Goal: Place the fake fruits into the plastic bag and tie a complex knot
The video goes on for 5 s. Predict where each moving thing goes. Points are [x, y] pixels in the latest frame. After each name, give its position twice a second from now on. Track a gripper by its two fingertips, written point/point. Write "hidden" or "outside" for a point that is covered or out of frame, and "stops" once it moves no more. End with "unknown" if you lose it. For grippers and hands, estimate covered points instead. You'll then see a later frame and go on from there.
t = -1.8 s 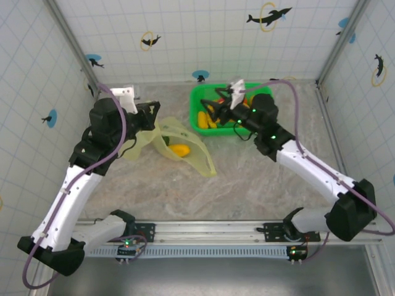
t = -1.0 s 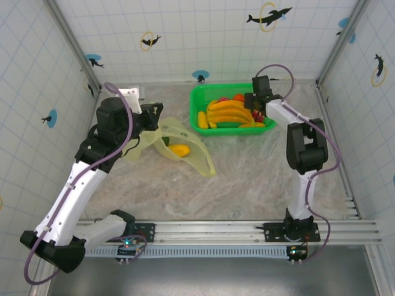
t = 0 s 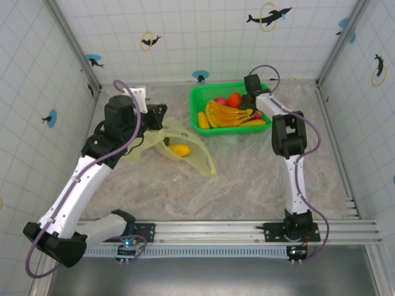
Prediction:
small yellow-orange fruit: hidden hidden hidden [185, 145] [177, 133] hidden [165, 149] [164, 151] stops
round orange: [235, 100] [235, 100] [235, 100] [235, 100] [235, 100] [235, 100] [235, 100] [235, 100] [236, 101] [237, 101] [231, 91]
robot's right gripper: [247, 103]/[258, 102] [250, 82]/[262, 81] [204, 115]/[215, 109] [183, 156]/[192, 147] [167, 137]/[176, 129] [157, 142]/[170, 132] [191, 113]/[201, 106] [226, 95]/[242, 93] [228, 98]/[244, 97] [232, 99]/[244, 99] [236, 83]/[248, 83]

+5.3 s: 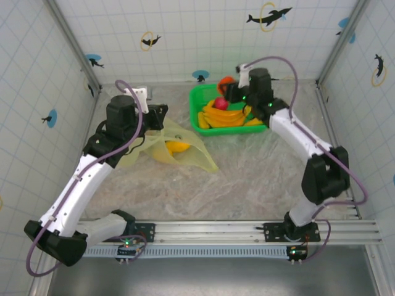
round orange: [226, 86] [193, 152] [190, 149] [162, 152] [143, 155] stops
round pinkish-red fruit: [221, 104] [221, 104] [221, 104] [221, 104] [221, 104] [221, 104] [221, 104] [223, 102] [224, 97] [194, 124] [187, 147]
robot's left gripper: [166, 108]/[167, 108] [162, 108]/[164, 108] [161, 108]/[162, 108] [161, 109]/[163, 109] [157, 109]/[158, 109] [158, 112]/[159, 112] [160, 113]/[161, 113] [161, 113]/[162, 113] [161, 113]/[163, 113] [160, 113]/[161, 113] [157, 113]/[159, 113]
robot's right gripper: [221, 86]/[234, 84] [188, 155]/[198, 145] [184, 152]/[194, 144] [148, 143]/[163, 131] [176, 131]/[188, 122] [215, 96]/[230, 96] [214, 98]/[230, 99] [218, 103]/[229, 104] [226, 89]/[237, 90] [187, 137]/[197, 129] [186, 160]/[194, 151]

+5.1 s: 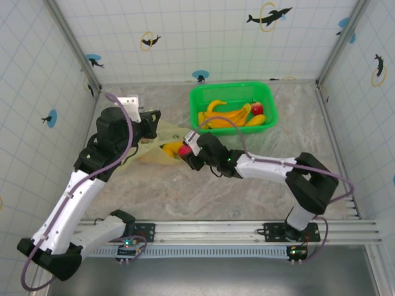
round pinkish-red fruit: [186, 151] [164, 141] [161, 144] [157, 147] stops
red and yellow apple: [257, 109] [257, 109] [257, 109] hidden hidden hidden [255, 109] [254, 100] [252, 91] [218, 121] [190, 151]
robot's right gripper: [183, 157]/[192, 147] [153, 146]/[163, 134] [160, 147]/[171, 135] [216, 110]/[227, 107] [251, 103]/[263, 105] [252, 101]/[264, 103] [248, 103]/[261, 106] [246, 106]/[258, 108] [251, 77]/[264, 80] [200, 117]/[210, 116] [180, 156]/[188, 150]

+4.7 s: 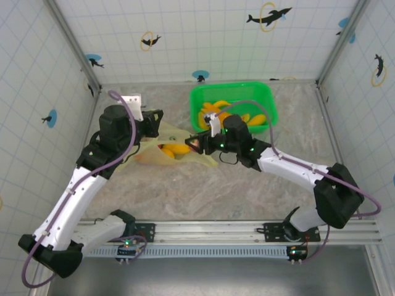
round pinkish-red fruit: [157, 147] [156, 147] [151, 144] stops
red and yellow apple: [195, 144] [186, 156] [179, 151] [177, 150] [181, 151] stops
long yellow mango: [256, 121] [256, 121] [256, 121] [256, 121] [256, 121] [256, 121] [256, 121] [253, 121] [243, 119] [232, 117] [212, 136]
robot's right gripper: [187, 140]/[195, 136] [177, 156]/[186, 150] [158, 135]/[168, 128] [155, 144]/[169, 135] [199, 107]/[208, 101] [251, 102]/[263, 108] [260, 106]/[271, 115] [253, 118]/[264, 126] [256, 119]/[262, 124] [266, 88]/[273, 93] [190, 140]/[195, 136]

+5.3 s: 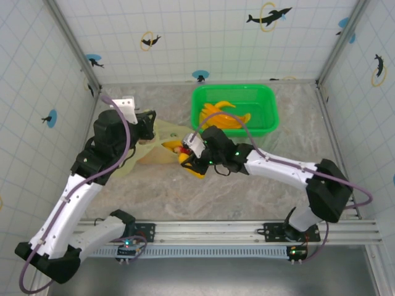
translucent yellow plastic bag: [161, 146] [160, 145] [158, 146] [159, 146] [160, 146] [161, 146] [174, 139] [222, 138] [246, 164] [236, 155] [236, 155]
small yellow-orange fruit: [165, 153] [165, 153] [164, 155] [163, 156] [162, 156] [161, 156] [183, 153] [239, 158] [255, 179] [251, 163] [251, 163]
round orange: [143, 157] [143, 157] [144, 158] [144, 158] [144, 158] [143, 158] [142, 157] hidden [235, 170] [225, 169] hidden
round pinkish-red fruit: [150, 145] [150, 145] [150, 146] [150, 146] [149, 146] [149, 147] [177, 140] [238, 139] [247, 163] [231, 154] hidden
red and yellow apple: [181, 150] [181, 150] [183, 153] [183, 152] [183, 152] [183, 150] [200, 141] [246, 138] [255, 163] [239, 159] hidden
long yellow mango: [192, 166] [186, 145] [172, 150] [169, 149] [166, 149] [163, 148] [180, 151] [230, 165] [244, 186] [241, 173] [239, 175]
plump yellow mango: [176, 144] [175, 144] [176, 145] [176, 145] [176, 145] [176, 144] [199, 140] [256, 145] [268, 167] [253, 150] [252, 149]
dark green fruit: hidden [160, 141] hidden hidden hidden hidden [188, 144] [259, 159] [269, 180] [260, 159] [260, 159]
robot's left gripper: [152, 113]/[154, 113] [151, 115]/[153, 115] [153, 117]/[155, 117] [151, 116]/[153, 116] [150, 115]/[152, 115] [150, 115]/[153, 115] [145, 99]/[147, 99] [160, 89]/[164, 89] [171, 106]/[178, 104] [196, 143]/[206, 156] [225, 143]/[228, 166]
robot's right gripper: [182, 164]/[186, 158] [176, 145]/[180, 139] [153, 147]/[161, 134] [165, 137]/[179, 121] [200, 158]/[217, 144] [212, 155]/[215, 153] [212, 121]/[212, 121] [231, 83]/[231, 83] [245, 112]/[245, 112] [256, 96]/[256, 96] [254, 95]/[254, 95]

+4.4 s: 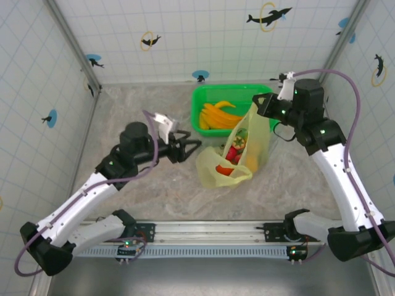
translucent yellow plastic bag: [236, 155] [236, 155] [237, 154] [235, 154] [228, 152] [220, 150] [217, 150] stops
small yellow-orange fruit: [251, 163] [251, 163] [251, 163] [250, 164] [241, 166] [231, 169] [228, 170] stops
round orange: [225, 169] hidden hidden hidden hidden [197, 160] [197, 159] [197, 159] [197, 158] hidden hidden
round pinkish-red fruit: [231, 154] hidden hidden hidden hidden [210, 151] stops
red and yellow apple: [239, 159] hidden hidden hidden hidden [219, 146] hidden hidden hidden hidden hidden
long yellow mango: [242, 173] [239, 174] [237, 176] [233, 177] [224, 175] [215, 173] [211, 173] stops
plump yellow mango: [253, 150] [252, 149] [251, 148] [249, 147] [243, 149] [237, 151] stops
dark green fruit: [260, 159] [260, 159] [260, 158] [259, 158] [252, 161] [244, 164] [241, 165] stops
robot's left gripper: [190, 133]/[199, 142] [219, 145]/[224, 168] [242, 158]/[241, 181] [238, 161]/[238, 161] [203, 127]/[204, 127] [201, 132]/[201, 132] [199, 146]/[199, 146] [204, 155]/[204, 155] [206, 155]/[206, 155] [207, 155]/[207, 155] [207, 152]/[209, 157]
robot's right gripper: [254, 98]/[254, 98] [254, 95]/[254, 95] [255, 95]/[255, 95] [255, 94]/[255, 94] [247, 91]/[247, 91] [238, 76]/[253, 75] [203, 124]/[211, 120] [197, 130]/[205, 128] [201, 136]/[208, 136] [204, 141]/[211, 140] [209, 141]/[209, 141]

